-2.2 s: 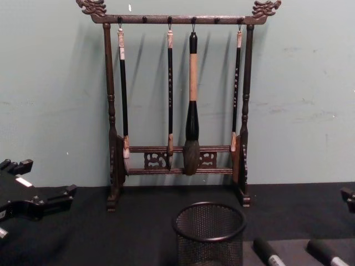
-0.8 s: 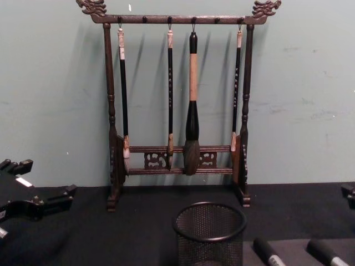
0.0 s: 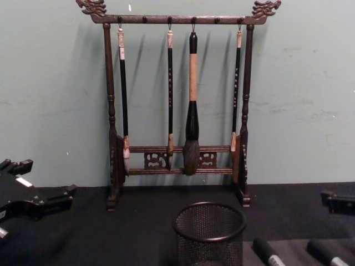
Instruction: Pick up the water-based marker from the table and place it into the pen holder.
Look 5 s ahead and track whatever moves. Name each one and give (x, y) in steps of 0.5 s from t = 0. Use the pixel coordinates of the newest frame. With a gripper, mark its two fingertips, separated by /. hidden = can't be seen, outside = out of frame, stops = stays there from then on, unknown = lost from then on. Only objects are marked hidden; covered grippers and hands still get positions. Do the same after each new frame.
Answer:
robot's right gripper: (328, 197)/outside (320, 218)/outside (312, 230)/(353, 215) (308, 240)/(348, 225) (307, 249)/(347, 233) (307, 252)/(347, 236) (307, 256)/(347, 241) (307, 258)/(347, 243) (307, 258)/(347, 243) (310, 256)/(343, 243) (322, 252)/(333, 248)

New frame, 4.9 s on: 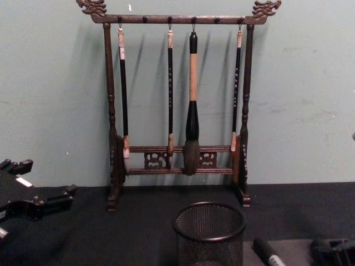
black and silver marker: (345, 265) (346, 265) (347, 247) (331, 204) (290, 162) (255, 151) (224, 149) (208, 158) (202, 169) (200, 173) (207, 192)
robot's right gripper: (319, 253)/(334, 247) (322, 252)/(333, 248) (325, 232)/(335, 229) (303, 178)/(314, 174) (260, 134)/(270, 131) (220, 118)/(231, 115) (193, 119)/(203, 115) (176, 126)/(186, 122) (166, 138)/(177, 134) (166, 141)/(176, 137) (158, 143)/(181, 134)

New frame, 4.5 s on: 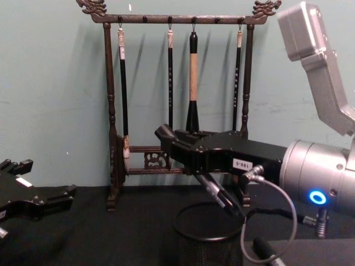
black and silver marker: (200, 173) (207, 192) (213, 211) (218, 226) stops
robot's right gripper: (166, 141)/(176, 137) (158, 143)/(181, 134) (151, 147)/(190, 131) (165, 138)/(205, 123) (237, 139)/(279, 125) (268, 168)/(311, 153) (264, 208)/(308, 191) (258, 235)/(300, 217) (253, 244)/(294, 227) (248, 248)/(290, 231) (248, 251)/(289, 234)

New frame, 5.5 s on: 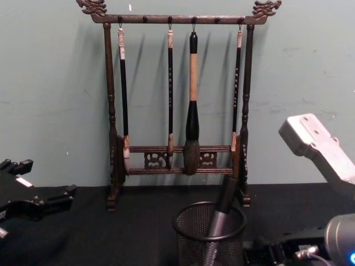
black and silver marker: (279, 265) (279, 265) (279, 265) (279, 265) (281, 265) (282, 265) (285, 260) (291, 240) (292, 204) (279, 167) (254, 150)
robot's right gripper: (247, 253)/(288, 237) (247, 255)/(288, 240) (247, 255)/(288, 241) (249, 254)/(286, 241) (259, 251)/(276, 244) (263, 249)/(274, 245) (263, 248)/(274, 244) (267, 219)/(278, 215) (267, 178)/(278, 175) (254, 140)/(266, 138) (229, 120)/(240, 119)

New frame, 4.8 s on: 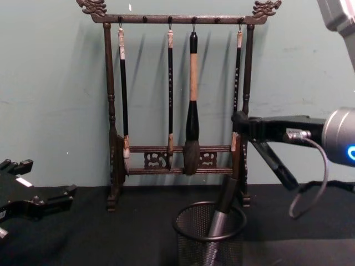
black and silver marker: (218, 226) (218, 226) (218, 226) (218, 226) (218, 226) (217, 226) (214, 223) (221, 231) (223, 233) stops
black and silver marker: (266, 151) (237, 149) (216, 160) (203, 176) (197, 182) (195, 184) (197, 220) (197, 230) stops
robot's right gripper: (240, 125)/(252, 123) (210, 118)/(221, 117) (188, 130)/(200, 128) (173, 146)/(185, 144) (167, 153)/(178, 150) (165, 156)/(177, 153) (159, 156)/(180, 151) (148, 159)/(190, 150) (164, 151)/(207, 142) (257, 153)/(301, 144) (301, 199)/(345, 188)

